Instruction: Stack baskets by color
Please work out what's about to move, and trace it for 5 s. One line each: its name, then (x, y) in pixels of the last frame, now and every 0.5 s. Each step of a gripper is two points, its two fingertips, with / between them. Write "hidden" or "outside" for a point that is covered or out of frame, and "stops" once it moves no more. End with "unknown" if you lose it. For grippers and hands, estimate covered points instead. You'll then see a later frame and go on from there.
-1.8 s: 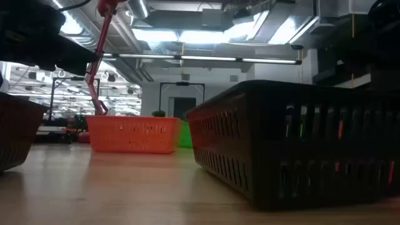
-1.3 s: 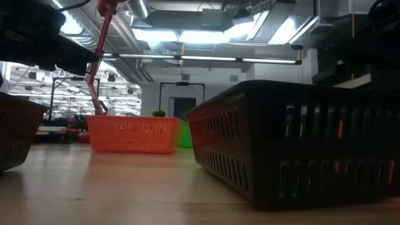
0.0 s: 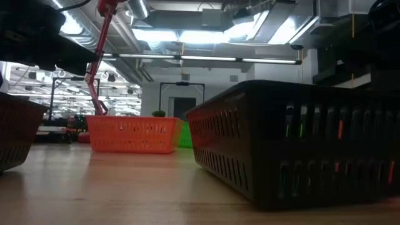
robot's left gripper: (97, 57)/(92, 55) (97, 57)/(92, 55) (98, 57)/(93, 55) (99, 37)/(94, 34) (108, 56)/(105, 54) (109, 67)/(106, 65) (109, 67)/(106, 65) (109, 67)/(106, 65) (109, 68)/(106, 65) (109, 68)/(107, 66) (111, 70)/(109, 67)
robot's right gripper: (333, 43)/(319, 50) (333, 43)/(319, 50) (333, 43)/(319, 50) (333, 43)/(319, 50) (333, 43)/(319, 50) (333, 43)/(319, 50) (332, 45)/(319, 48) (342, 35)/(326, 40) outside outside (274, 8)/(273, 18)

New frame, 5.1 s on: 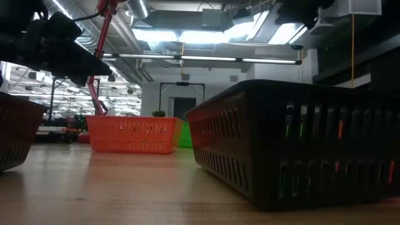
orange plastic basket: (369, 141) (369, 141) (369, 141) (369, 141) (369, 141) (369, 141) (369, 141) (369, 141) (369, 138) (372, 125) (340, 69)
robot's right gripper: (267, 19)/(266, 27) (280, 70)/(281, 77) (329, 71)/(322, 79) (338, 94)/(329, 102) outside/(388, 70) outside outside/(394, 91) outside outside outside (332, 42)/(331, 42)

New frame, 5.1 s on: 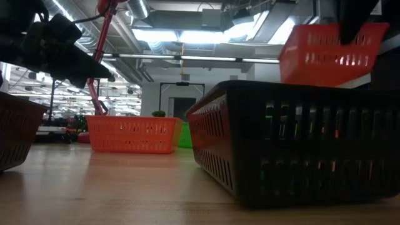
orange plastic basket: (332, 56) (281, 70) (289, 75) (325, 80) (336, 110) (331, 132) (329, 135) stops
robot's left gripper: (110, 73)/(108, 71) (110, 74)/(108, 72) (107, 82)/(105, 80) (109, 76)/(107, 73) stops
robot's right gripper: (329, 43)/(329, 44) (281, 64)/(281, 64) (278, 58)/(278, 58) (334, 74)/(333, 74) (340, 103)/(340, 103) (342, 109)/(339, 108) (343, 108)/(338, 107) (317, 99)/(314, 101) (339, 123)/(333, 123) (362, 120)/(354, 120) (331, 109)/(325, 110)

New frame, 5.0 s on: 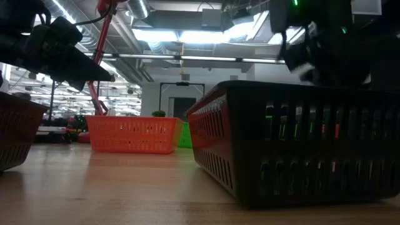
green plastic basket: (284, 136) (284, 136) (284, 136) (295, 136) (297, 136) (297, 136) (297, 136) (315, 133) (328, 104) (378, 30) hidden
robot's right gripper: (331, 109)/(325, 110) (278, 100)/(271, 100) (287, 115)/(278, 115) (316, 115)/(307, 113) (290, 103)/(286, 101) (271, 113)/(270, 113) (271, 115)/(270, 116) (290, 136)/(289, 136) (298, 89)/(298, 89) (359, 42)/(358, 42) outside

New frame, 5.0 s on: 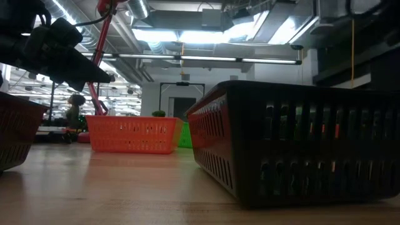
black plastic basket: (295, 143) (295, 143) (295, 143) (295, 143) (295, 143) (295, 143) (295, 143) (295, 143) (295, 143) (300, 143) (322, 144)
black plastic basket: (16, 131) (16, 131) (16, 131) (16, 131) (16, 131) (16, 131) (16, 131) (16, 131) (16, 131) (31, 132) (120, 138)
orange plastic basket: (134, 134) (134, 134) (134, 134) (134, 134) (134, 134) (134, 134) (240, 137) stops
robot's left gripper: (110, 78)/(108, 75) (110, 78)/(108, 75) (110, 78)/(108, 75) (110, 78)/(108, 75) (108, 81)/(107, 79) (71, 109)/(71, 109) (152, 73)/(152, 73) (42, 44)/(42, 44) outside outside outside
robot's right gripper: outside outside outside outside (267, 55)/(265, 58) (276, 69)/(275, 71) (276, 69)/(276, 71) (276, 69)/(276, 71) (269, 67)/(270, 69) (257, 58)/(259, 61) (265, 59)/(266, 64)

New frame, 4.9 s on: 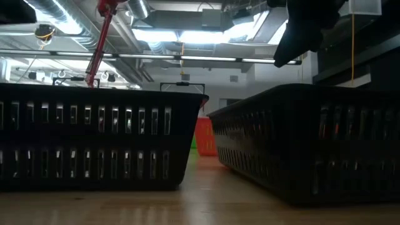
black plastic basket: (94, 137) (223, 142) (300, 145) stops
robot's left gripper: outside (120, 129)/(120, 129) (113, 75)/(113, 75) (153, 102)/(153, 102) (193, 126)/(193, 126) (168, 77)/(168, 77) (132, 66)/(132, 66) (118, 76)/(118, 76) (104, 72)/(104, 72) (104, 79)/(104, 79) (104, 82)/(104, 82)
robot's right gripper: (265, 59)/(266, 63) (265, 59)/(266, 64) (280, 68)/(280, 72) (280, 73)/(280, 75) (282, 73)/(282, 75) (283, 74)/(284, 76) (283, 74)/(283, 76) (280, 79)/(280, 81) (243, 79)/(245, 80) (263, 106)/(262, 106) (275, 122)/(273, 121)

